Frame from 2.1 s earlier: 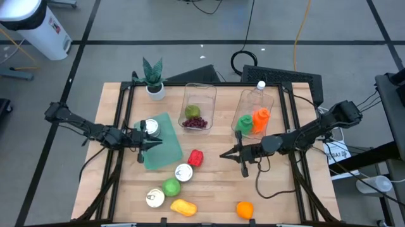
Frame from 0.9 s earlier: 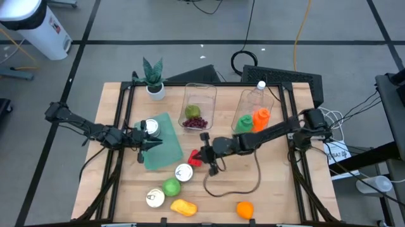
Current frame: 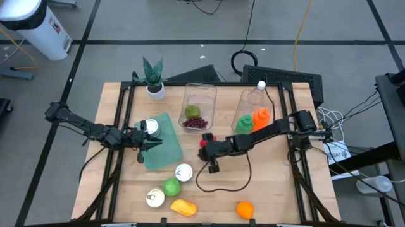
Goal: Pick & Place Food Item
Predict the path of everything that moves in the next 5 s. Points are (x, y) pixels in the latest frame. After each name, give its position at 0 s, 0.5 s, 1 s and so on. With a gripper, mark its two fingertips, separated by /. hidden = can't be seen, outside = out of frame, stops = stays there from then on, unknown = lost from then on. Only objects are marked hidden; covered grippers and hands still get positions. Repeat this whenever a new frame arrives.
red bell pepper: (208, 143) (209, 141) (208, 141) (208, 141) (208, 141) (209, 141) (209, 143) (208, 144) (207, 145) (206, 146) (216, 144)
robot's right gripper: (197, 155)/(197, 155) (202, 147)/(202, 146) (201, 150)/(205, 135) (207, 145)/(213, 130) (208, 146)/(214, 132) (209, 148)/(214, 134) (209, 150)/(212, 135) (209, 152)/(212, 137) (207, 152)/(210, 136) (205, 152)/(207, 140) (206, 160)/(205, 145)

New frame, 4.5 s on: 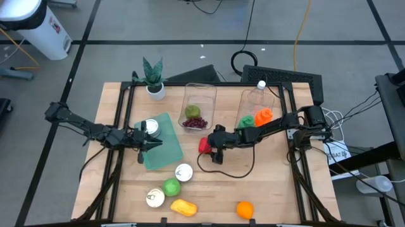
red bell pepper: (206, 146) (216, 144) (226, 143) (237, 141) (252, 139) (234, 134) (219, 124) (207, 113) (204, 108) (205, 106) (206, 105)
robot's right gripper: (205, 152)/(207, 140) (206, 160)/(205, 145) (224, 168)/(217, 152) (245, 147)/(239, 129) (258, 147)/(252, 131) (243, 145)/(238, 128) (203, 113)/(207, 100) (200, 114)/(205, 103) (200, 116)/(206, 104) (199, 114)/(205, 100) (215, 140)/(214, 131)

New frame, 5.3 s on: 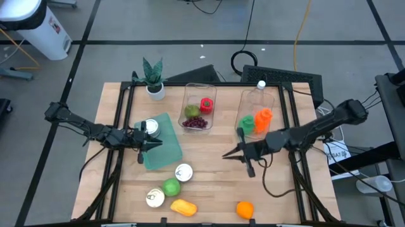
silver can: (184, 173) (184, 173) (184, 173) (184, 173) (185, 172) (192, 168) stops
robot's left gripper: (163, 142)/(162, 144) (163, 146)/(162, 148) (173, 161)/(173, 163) (184, 174)/(183, 177) (190, 171)/(190, 173) (199, 161)/(199, 163) (196, 162)/(195, 164) (175, 151)/(175, 154) (170, 148)/(170, 150) stops
robot's right gripper: (223, 156)/(223, 155) (207, 160)/(207, 160) (198, 164)/(198, 164) (200, 161)/(200, 161) (200, 162)/(200, 162) (203, 161)/(203, 161) (208, 163)/(208, 163) (207, 159)/(207, 157) (203, 170)/(201, 164) (202, 175)/(199, 171) (202, 171)/(200, 167)

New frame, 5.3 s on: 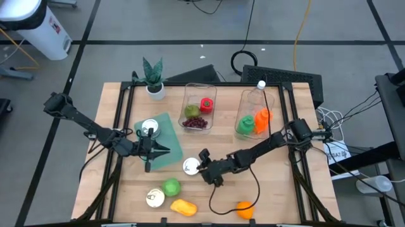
silver can: (192, 166) (196, 160) (199, 156) (199, 154) (198, 153) (197, 153) (195, 154) (185, 148) (164, 141) (163, 139) (164, 143)
robot's left gripper: (170, 150)/(170, 152) (170, 150)/(170, 152) (172, 150)/(172, 152) (183, 159)/(183, 164) (195, 152)/(194, 168) (200, 149)/(200, 163) (199, 155)/(199, 161) (186, 147)/(187, 154) (164, 140)/(166, 146) (163, 139)/(164, 144) (164, 140)/(166, 151)
robot's right gripper: (201, 171)/(199, 168) (199, 166)/(199, 166) (199, 161)/(199, 161) (198, 158)/(198, 158) (198, 157)/(198, 157) (197, 157)/(197, 157) (195, 160)/(195, 160) (198, 170)/(197, 165) (201, 172)/(200, 166) stops

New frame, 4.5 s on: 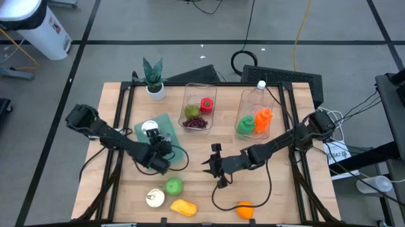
green apple: (173, 186) (173, 186) (173, 186) (173, 186) (173, 186) (173, 186) (173, 186) (173, 186) (173, 186) (175, 184) (188, 173)
robot's left gripper: (163, 139)/(164, 144) (164, 140)/(166, 151) (168, 144)/(168, 158) (162, 149)/(163, 163) (163, 165)/(162, 168) (165, 157)/(164, 159) (166, 157)/(165, 159) (167, 159)/(166, 161) (162, 187)/(161, 189) (168, 191)/(167, 193) (183, 181)/(182, 183)
robot's right gripper: (202, 170)/(202, 164) (202, 170)/(201, 164) (202, 170)/(201, 164) (202, 170)/(202, 165) (201, 170)/(200, 165) (201, 171)/(200, 166) (200, 177)/(199, 172) (196, 175)/(195, 172) (198, 167)/(198, 167) (207, 168)/(207, 168) (212, 166)/(212, 166)

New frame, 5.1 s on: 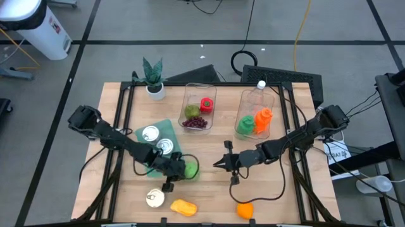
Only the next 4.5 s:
green apple: (190, 170) (197, 169) (199, 168) (199, 168) (200, 167) (201, 164) (201, 162) (201, 161) (201, 160) (202, 158)
robot's left gripper: (185, 178)/(184, 180) (194, 167)/(193, 169) (194, 165)/(194, 167) (187, 177)/(186, 179) (194, 172)/(193, 174) (196, 170)/(195, 172) (199, 164)/(198, 166) (199, 165)/(199, 167) (194, 159)/(194, 161) (197, 157)/(197, 160)
robot's right gripper: (213, 166)/(213, 166) (212, 166)/(212, 164) (214, 168)/(213, 162) (215, 174)/(212, 157) (208, 173)/(206, 155) (205, 174)/(203, 157) (205, 169)/(204, 151) stops

